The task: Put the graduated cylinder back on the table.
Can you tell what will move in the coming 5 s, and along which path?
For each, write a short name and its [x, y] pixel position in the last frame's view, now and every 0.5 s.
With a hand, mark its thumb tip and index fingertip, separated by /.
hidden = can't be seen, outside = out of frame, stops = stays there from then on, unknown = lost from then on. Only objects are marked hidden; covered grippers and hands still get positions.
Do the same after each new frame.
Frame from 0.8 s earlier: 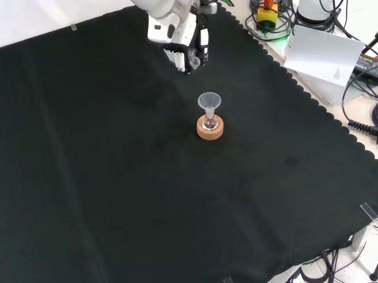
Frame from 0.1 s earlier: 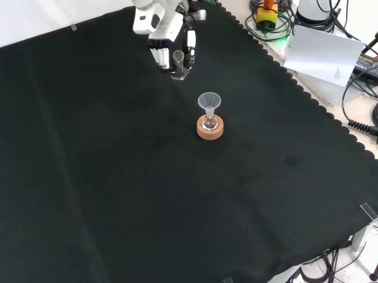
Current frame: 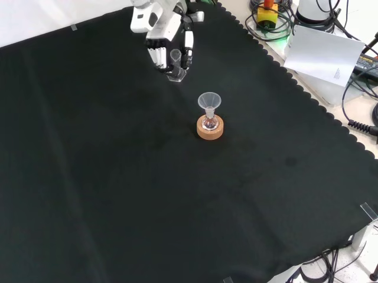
clear graduated cylinder: [176, 65] [166, 72] [160, 81] [157, 88] [154, 95] [154, 99] [154, 100] [154, 100] [153, 101] stops
five-fingered robot hand: [185, 66]/[170, 70] [175, 74]/[160, 77] [168, 83]/[153, 83] [165, 90]/[150, 90] [162, 97]/[148, 97] [162, 102]/[148, 101] [162, 102]/[148, 101] [162, 103]/[148, 102] [161, 103]/[146, 103] [159, 103]/[144, 103] [158, 103]/[140, 103]

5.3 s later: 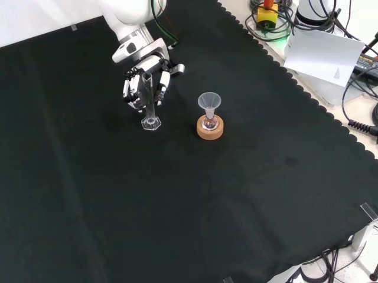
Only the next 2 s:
five-fingered robot hand: [157, 103]/[138, 103] [156, 96]/[131, 96] [154, 90]/[125, 89] [154, 77]/[119, 74] [155, 60]/[118, 52]

